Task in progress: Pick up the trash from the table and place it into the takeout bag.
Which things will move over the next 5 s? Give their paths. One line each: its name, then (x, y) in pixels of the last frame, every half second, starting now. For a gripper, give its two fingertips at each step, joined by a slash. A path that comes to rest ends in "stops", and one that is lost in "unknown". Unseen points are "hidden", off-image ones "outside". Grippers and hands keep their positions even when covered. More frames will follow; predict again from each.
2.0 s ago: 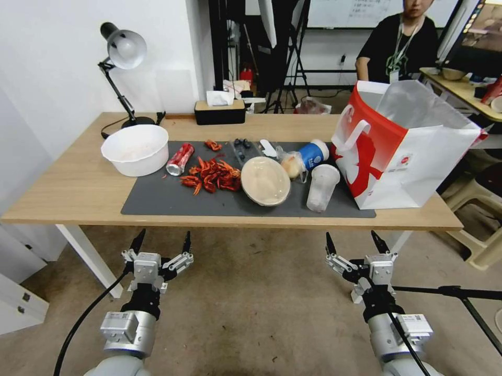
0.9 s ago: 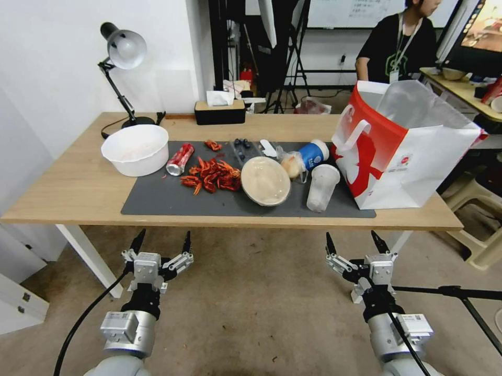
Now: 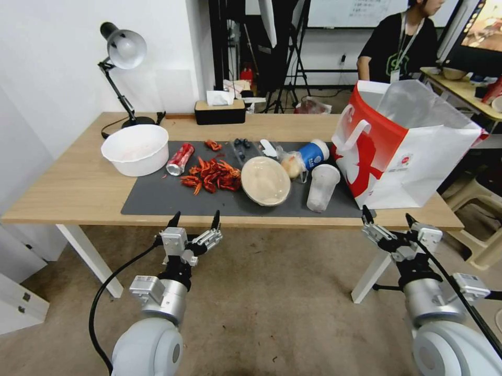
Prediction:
translucent plastic cup: (322, 188) (322, 188) (323, 187) (325, 187) (328, 172) (339, 138) (390, 113) (441, 88) hidden hidden hidden
robot's right gripper: (406, 214)/(365, 206) (367, 204)/(333, 195) (334, 199)/(305, 189) (332, 202)/(312, 195) (335, 202)/(319, 196) (353, 138)/(336, 137) (471, 76)/(449, 66) (461, 100)/(437, 86) (460, 86)/(430, 64) (390, 155)/(347, 159) (380, 224)/(339, 225)

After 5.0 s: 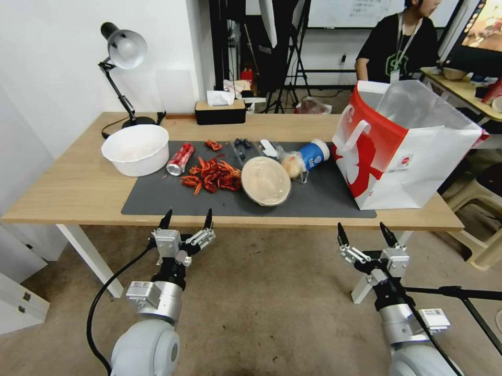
beige paper bowl: (265, 181) (265, 181) (265, 181) (264, 181) (262, 178) (275, 164) (369, 96) (426, 79) hidden hidden hidden
robot's right gripper: (380, 224)/(339, 225) (366, 211)/(329, 208) (310, 194)/(288, 182) (290, 192)/(273, 179) (280, 193)/(275, 189) (287, 172)/(286, 172) (386, 94)/(385, 94) (468, 83)/(467, 83) (473, 97)/(451, 95) (445, 82)/(410, 74) (377, 175)/(337, 180)

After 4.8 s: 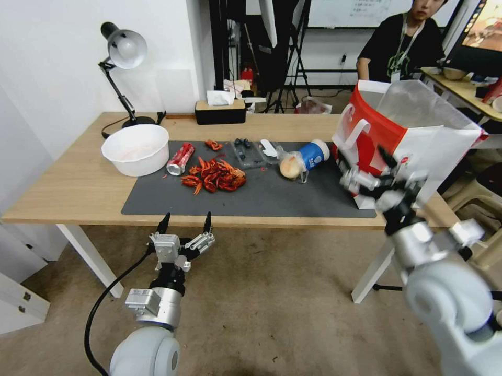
plastic-wrapped bun: (292, 164) (292, 164) (292, 164) (292, 164) (292, 164) (292, 164) (290, 163) (290, 163) (294, 147) (343, 94) (409, 72)
robot's right gripper: (380, 143)/(341, 147) (376, 214)/(337, 216) (367, 230)/(329, 231) (353, 203)/(316, 201) (327, 173)/(294, 170) (318, 158)/(290, 154) (305, 166)/(279, 162) (295, 170)/(283, 168) (292, 164)/(292, 164) (333, 90)/(332, 90) (417, 89)/(416, 89)

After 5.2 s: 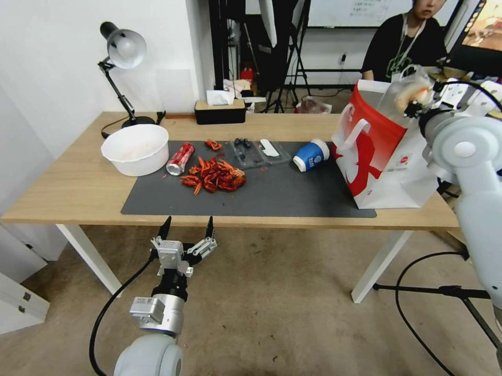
robot's right gripper: (416, 102)/(416, 102) (424, 114)/(410, 107) (434, 64)/(405, 45) (388, 128)/(343, 132) (381, 205)/(337, 205) (373, 240)/(333, 239) (367, 211)/(328, 204) (340, 165)/(309, 155) (326, 159)/(300, 146) (319, 161)/(298, 149) (312, 161)/(304, 157)

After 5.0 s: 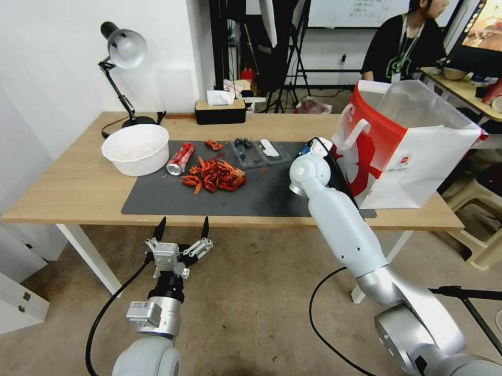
blue paper cup: (310, 154) (310, 150) (299, 120) (362, 70) (414, 64) hidden hidden hidden hidden hidden hidden
robot's left gripper: (167, 218)/(207, 218) (167, 219)/(207, 219) (167, 218)/(207, 218) (168, 219)/(208, 219) (171, 220)/(211, 220) (172, 219)/(213, 221) (170, 220)/(211, 221) (168, 221)/(208, 221) (167, 221)/(208, 221) (167, 216)/(207, 216) (170, 191)/(205, 194)
robot's right gripper: (312, 161)/(304, 157) (311, 156)/(311, 156) (295, 125)/(295, 125) (350, 69)/(350, 69) (429, 80)/(428, 80) (445, 78)/(420, 69) (403, 91)/(363, 87) (381, 179)/(335, 187) (370, 236)/(328, 239) (365, 235)/(324, 238) (362, 231)/(322, 234)

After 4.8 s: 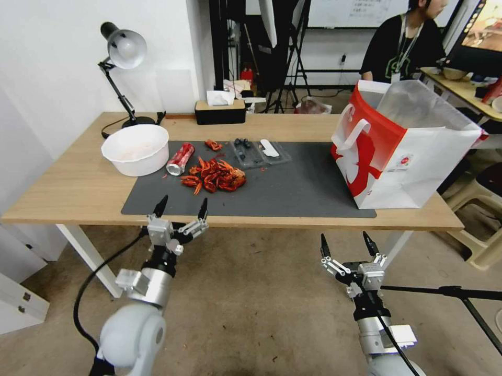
red soda can: (180, 158) (180, 158) (180, 158) (180, 158) (180, 158) (180, 158) (187, 147) (250, 108) (329, 71) (403, 67) (421, 86)
robot's left gripper: (168, 198)/(206, 201) (170, 182)/(200, 182) (158, 166)/(185, 165) (157, 170)/(183, 166) (161, 169)/(185, 165) (169, 167)/(182, 165) (172, 160)/(185, 160) (220, 123)/(232, 127) (309, 80)/(322, 87) (377, 73)/(393, 82) (391, 91)/(409, 102)
robot's right gripper: (363, 233)/(323, 236) (361, 231)/(321, 234) (364, 231)/(323, 233) (365, 229)/(324, 231) (368, 228)/(326, 230) (368, 227)/(327, 228) (368, 227)/(326, 228) (368, 226)/(327, 227) stops

